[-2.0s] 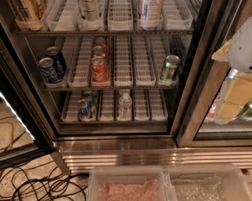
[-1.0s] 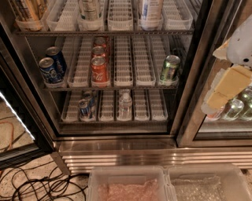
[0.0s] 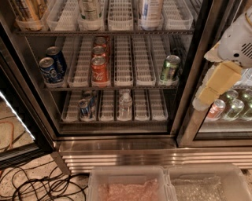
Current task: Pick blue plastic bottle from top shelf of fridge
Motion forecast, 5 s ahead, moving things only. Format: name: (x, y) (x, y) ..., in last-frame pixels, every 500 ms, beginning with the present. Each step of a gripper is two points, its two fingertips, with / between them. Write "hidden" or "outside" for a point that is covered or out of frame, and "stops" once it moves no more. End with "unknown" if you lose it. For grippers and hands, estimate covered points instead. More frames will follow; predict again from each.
robot gripper with yellow fingers: (198, 106)/(206, 56) (178, 91)/(199, 51) (166, 77)/(193, 48) (158, 67)/(185, 43) (145, 59)/(174, 38) (142, 51)/(171, 33) (139, 44)/(167, 27) (133, 32)/(161, 19) (130, 22)/(158, 12) (134, 16)/(162, 8) (139, 11)/(165, 5)

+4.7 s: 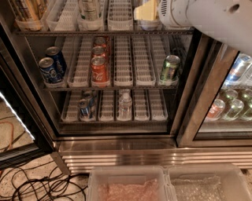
blue-labelled plastic bottle: (151, 12) (151, 12) (151, 12) (151, 12) (151, 12) (151, 12) (151, 11) (151, 10) (151, 9) (151, 7) (151, 5)
robot gripper with yellow fingers: (137, 14)/(163, 7) (140, 9)/(165, 5) (140, 7)/(166, 4) (138, 6)/(165, 4) (137, 5)/(165, 5) (138, 5)/(163, 5) (139, 5)/(163, 5) (140, 4)/(163, 4) (140, 3)/(163, 3) (140, 1)/(163, 1) (141, 0)/(164, 0)

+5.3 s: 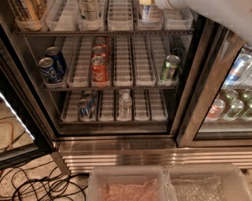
blue-labelled plastic bottle: (151, 5) (152, 4) (152, 4) (153, 3) (153, 2) (154, 2) (155, 1) (153, 1) (152, 2) (154, 8) (154, 10)
robot gripper with yellow fingers: (141, 0)/(164, 0) (141, 0)/(164, 0) (141, 0)/(165, 0) (142, 0)/(166, 0) (142, 0)/(166, 0) (142, 0)/(167, 0) (143, 0)/(169, 0) (141, 0)/(167, 0) (140, 0)/(165, 0) (141, 3)/(167, 5) (141, 5)/(167, 8)

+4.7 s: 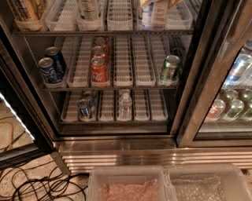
blue-labelled plastic bottle: (155, 9) (154, 11) (154, 15) (153, 24) (150, 38) (144, 55) (138, 71) (137, 85) (139, 100) (136, 115) (131, 123)
robot gripper with yellow fingers: (142, 4)/(168, 6) (141, 6)/(167, 8) (141, 11)/(167, 14) (140, 18)/(166, 23) (138, 29)/(163, 39) (131, 42)/(156, 58) (125, 58)/(150, 75) (125, 72)/(150, 89) (126, 88)/(151, 104) (124, 101)/(149, 118) (119, 108)/(144, 126)

